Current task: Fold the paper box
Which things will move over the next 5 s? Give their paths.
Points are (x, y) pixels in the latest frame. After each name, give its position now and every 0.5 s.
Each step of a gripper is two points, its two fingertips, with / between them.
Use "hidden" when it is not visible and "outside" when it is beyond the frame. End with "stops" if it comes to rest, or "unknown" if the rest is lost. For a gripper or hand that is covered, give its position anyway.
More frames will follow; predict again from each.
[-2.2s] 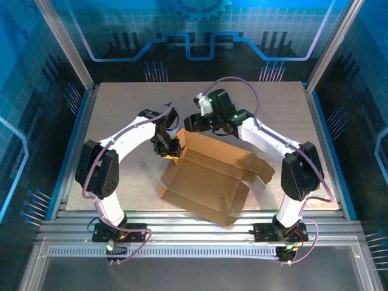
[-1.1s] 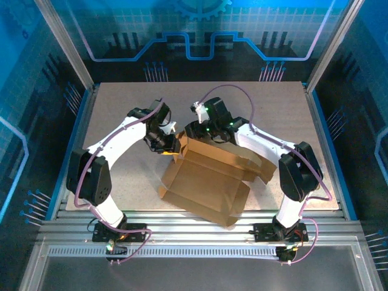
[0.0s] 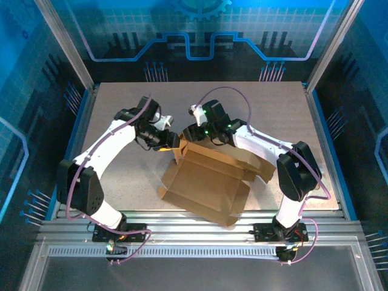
robot's left gripper: (171, 148)/(179, 147) (159, 146)/(170, 144) (157, 146)/(167, 144) (153, 129)/(164, 128) (163, 124)/(173, 125) (170, 134)/(173, 135) (175, 141)/(175, 141) (177, 145)/(177, 145) (181, 149)/(181, 149) (177, 151)/(179, 152) (175, 149)/(179, 150)

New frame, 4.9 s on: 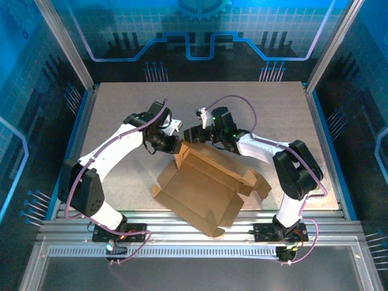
robot's left gripper: (176, 150)/(179, 151) (166, 143)/(172, 143) (166, 153)/(172, 152) (174, 152)/(183, 153) (179, 147)/(187, 149) (185, 145)/(190, 148) (185, 144)/(187, 145) (185, 144)/(187, 145) (179, 146)/(186, 148) (179, 156)/(184, 158) (183, 157)/(184, 157)

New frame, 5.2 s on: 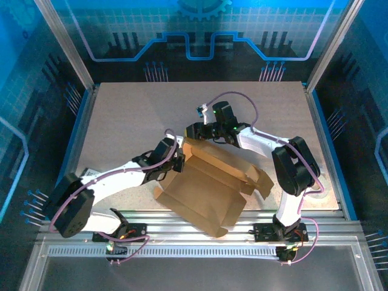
robot's left gripper: (181, 157)/(182, 157) (177, 157)/(177, 157) (180, 158)/(180, 158) (183, 155)/(183, 155) (185, 154)/(185, 153) (186, 152)/(186, 152) (180, 149)/(185, 147) (182, 143)/(187, 143) (184, 127)/(192, 126) (186, 137)/(194, 136) (186, 139)/(193, 138)
robot's right gripper: (185, 133)/(190, 133) (185, 133)/(190, 133) (184, 134)/(188, 133) (184, 134)/(189, 134) (186, 134)/(190, 133) (187, 133)/(191, 132) (187, 132)/(194, 132) (190, 132)/(199, 132) (199, 132)/(210, 131) (233, 153)/(246, 153) (244, 170)/(256, 172)

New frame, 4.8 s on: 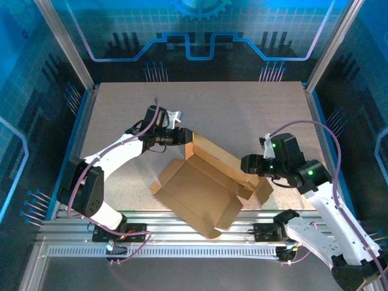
brown cardboard box: (210, 181) (211, 181) (212, 179) (213, 172) (213, 170) stops
robot's left gripper: (187, 139)/(194, 138) (185, 142)/(191, 141) (180, 144)/(186, 142) (172, 146)/(178, 144) (174, 144)/(180, 142) stops
robot's right gripper: (242, 163)/(254, 165) (243, 179)/(253, 182) (235, 166)/(244, 169) (231, 150)/(240, 151) (245, 154)/(253, 157) (247, 154)/(254, 157) (246, 153)/(254, 156) (246, 151)/(253, 155) (240, 146)/(246, 149) (233, 150)/(238, 153) (247, 151)/(254, 154)

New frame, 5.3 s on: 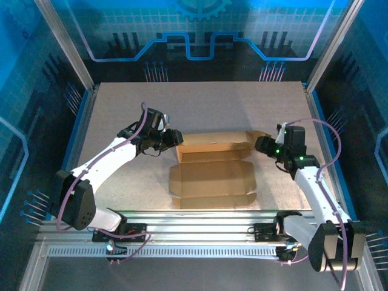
brown cardboard box: (215, 168) (215, 168) (215, 168) (214, 167) (211, 167) (211, 165) (204, 168) stops
robot's left gripper: (175, 143)/(181, 140) (175, 143)/(182, 140) (176, 142)/(182, 140) (175, 142)/(182, 139) (174, 138)/(181, 135) (173, 138)/(180, 135) (166, 138)/(177, 134) (168, 150)/(180, 149) (189, 187)/(200, 191) (195, 196)/(203, 200) (198, 205)/(205, 207)
robot's right gripper: (258, 142)/(270, 146) (256, 133)/(270, 135) (256, 137)/(261, 138) (253, 142)/(254, 142) (247, 142)/(249, 142) (241, 141)/(242, 141) (242, 145)/(243, 145) (238, 145)/(245, 144) (238, 145)/(245, 144) (241, 146)/(245, 145) (242, 146)/(244, 146)

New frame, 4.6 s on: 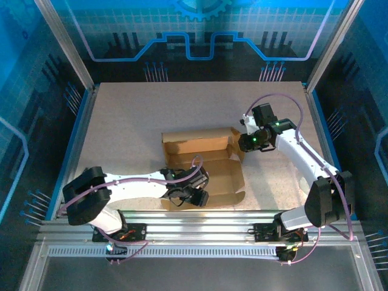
robot's left gripper: (196, 198)/(204, 201) (198, 204)/(206, 207) (199, 204)/(206, 206) (200, 203)/(208, 205) (201, 203)/(208, 205) (203, 202)/(210, 203) (203, 187)/(211, 187) (188, 138)/(197, 137) (187, 125)/(196, 122) (194, 122)/(203, 120) (194, 121)/(203, 119)
robot's right gripper: (241, 146)/(245, 145) (243, 146)/(244, 146) (243, 141)/(244, 141) (241, 143)/(242, 143) (240, 147)/(240, 147) (235, 148)/(235, 147) (231, 144)/(232, 144) (217, 138)/(218, 138) (214, 137)/(214, 136) (212, 136)/(213, 136) (210, 138)/(213, 137)

